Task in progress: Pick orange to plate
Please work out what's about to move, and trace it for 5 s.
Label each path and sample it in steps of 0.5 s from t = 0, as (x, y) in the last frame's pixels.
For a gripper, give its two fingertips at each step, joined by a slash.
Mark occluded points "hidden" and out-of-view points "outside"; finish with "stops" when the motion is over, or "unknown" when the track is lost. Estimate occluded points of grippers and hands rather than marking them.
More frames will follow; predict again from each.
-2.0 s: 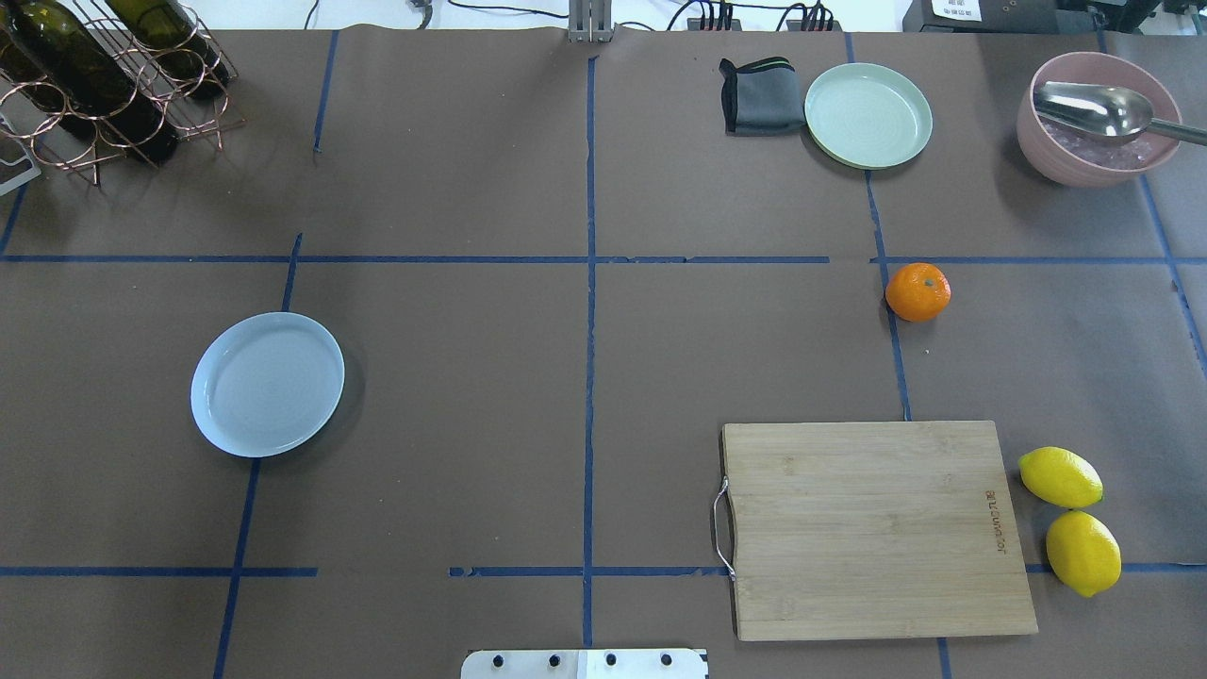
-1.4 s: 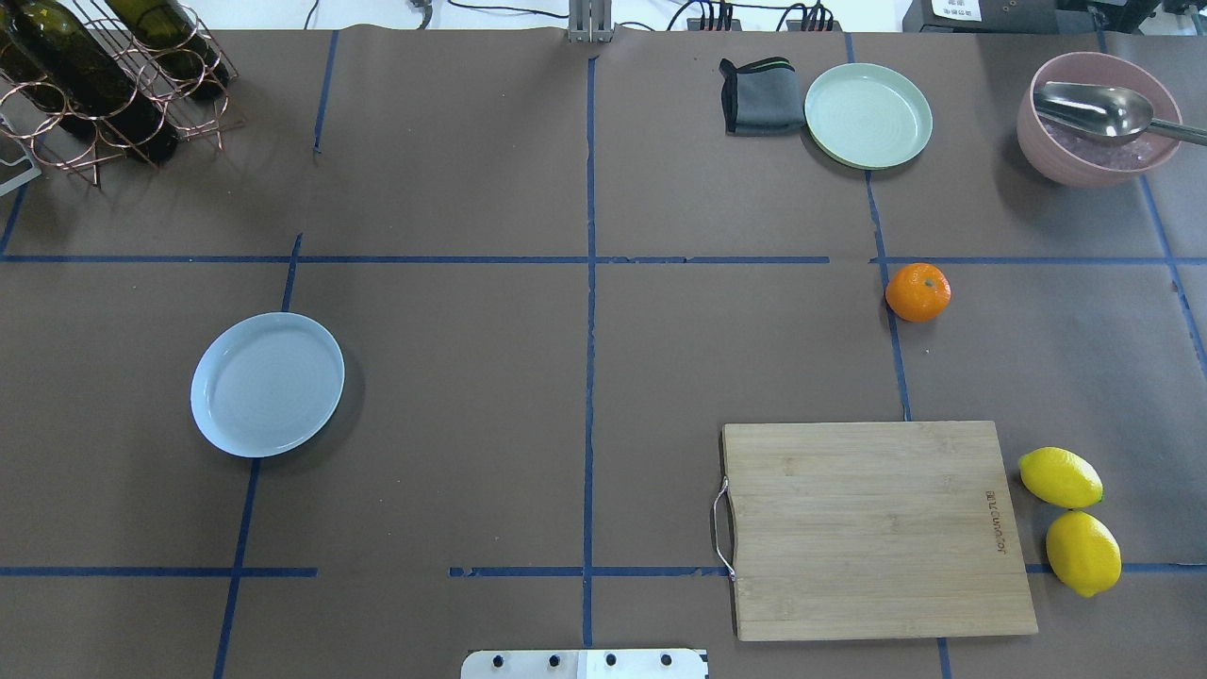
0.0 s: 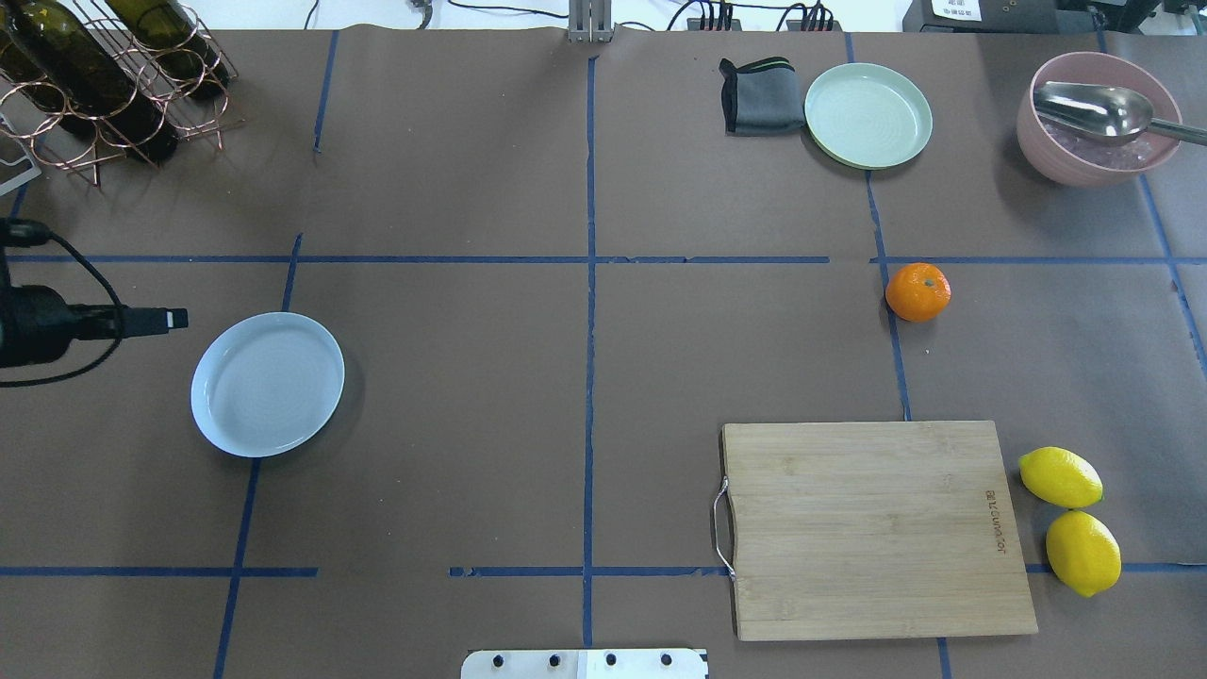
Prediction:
light blue plate: (268, 385) (268, 385) (268, 385) (291, 375) (358, 342) (475, 289) (545, 293) (588, 301) (596, 315) stops
robot's left gripper: (129, 313)/(184, 316) (185, 356)/(215, 354) (197, 372)/(224, 370) (215, 370)/(216, 370) (280, 339)/(281, 339) (420, 269)/(422, 269) (494, 281)/(496, 281) (520, 295)/(521, 295) (527, 308)/(530, 308) (451, 272)/(510, 279) (221, 151)/(283, 189)

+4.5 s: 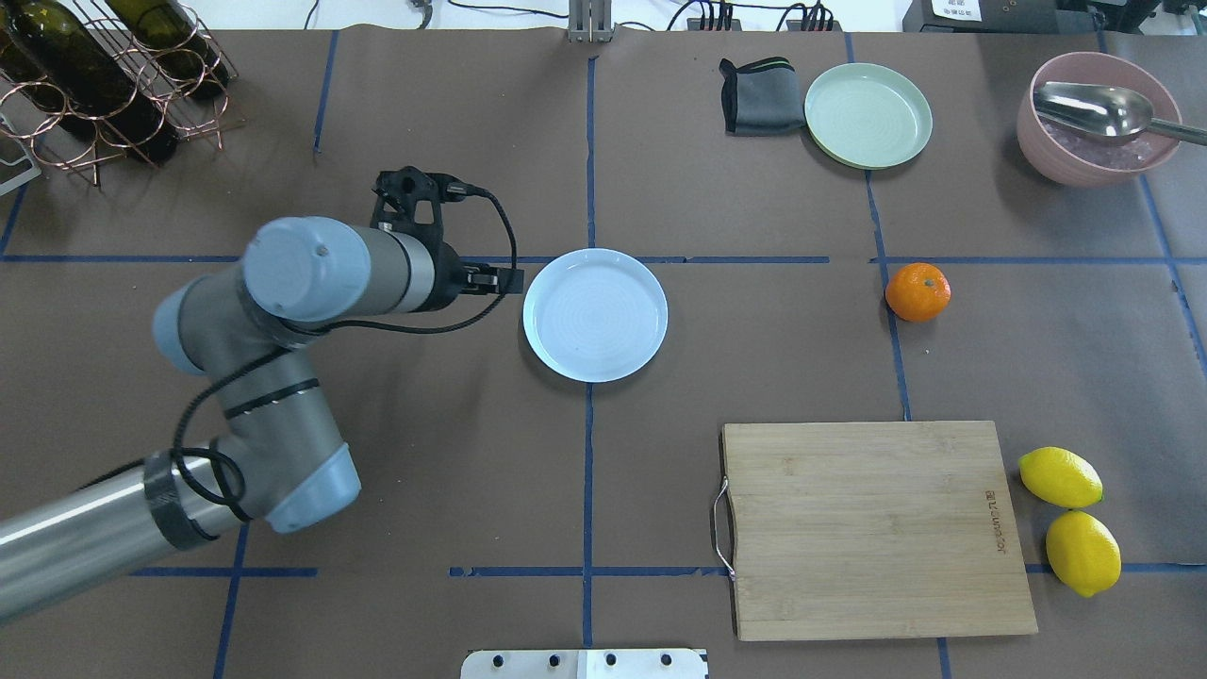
orange: (918, 292) (918, 292) (918, 292) (918, 292) (918, 292) (918, 292) (918, 292) (918, 292) (912, 290) (866, 280) (739, 261)
robot's left gripper: (451, 272)/(510, 279) (221, 151)/(283, 189) outside outside outside outside stops
robot's right gripper: outside outside outside outside (1203, 225)/outside (985, 248)/(1052, 226) (908, 280)/(970, 261) (894, 297)/(955, 276) (886, 307)/(946, 285) (850, 284)/(899, 266) (703, 262)/(758, 252)

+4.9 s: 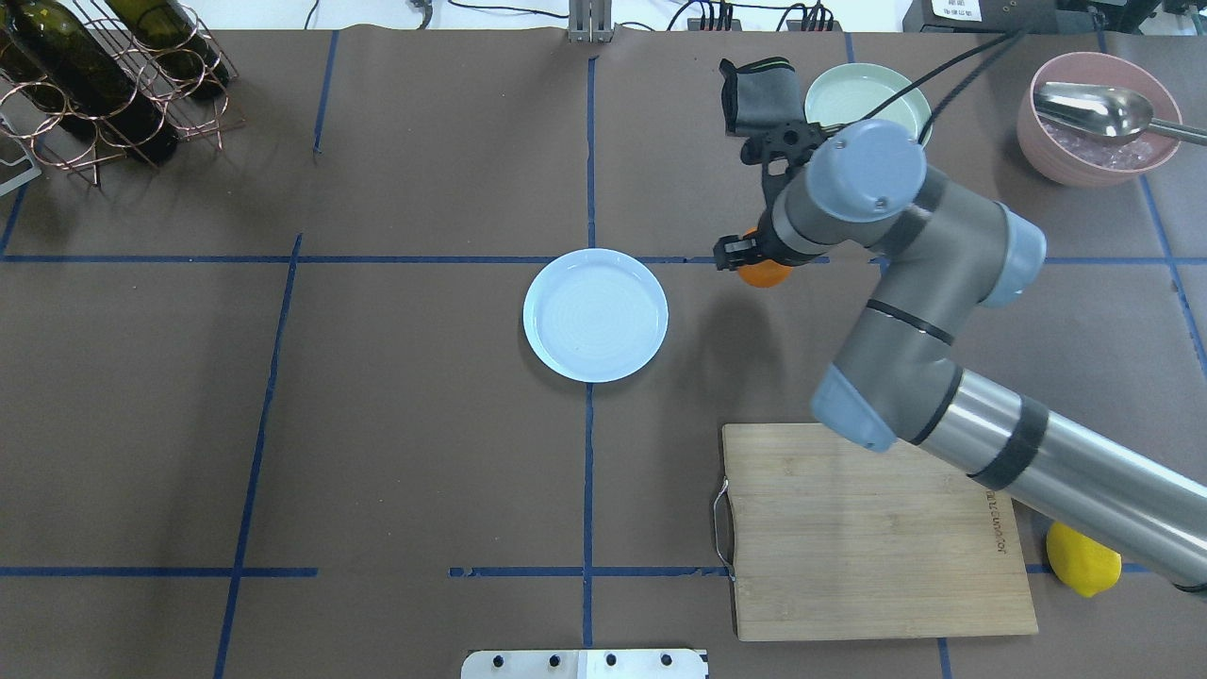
orange: (764, 258) (624, 276) (598, 302) stops
robot's right gripper: (730, 262)/(784, 251) (588, 275)/(643, 271) (573, 301)/(626, 297) (565, 307)/(628, 303) (570, 264)/(639, 260) (757, 182)/(834, 160) (1042, 150)/(1114, 112) outside outside outside outside

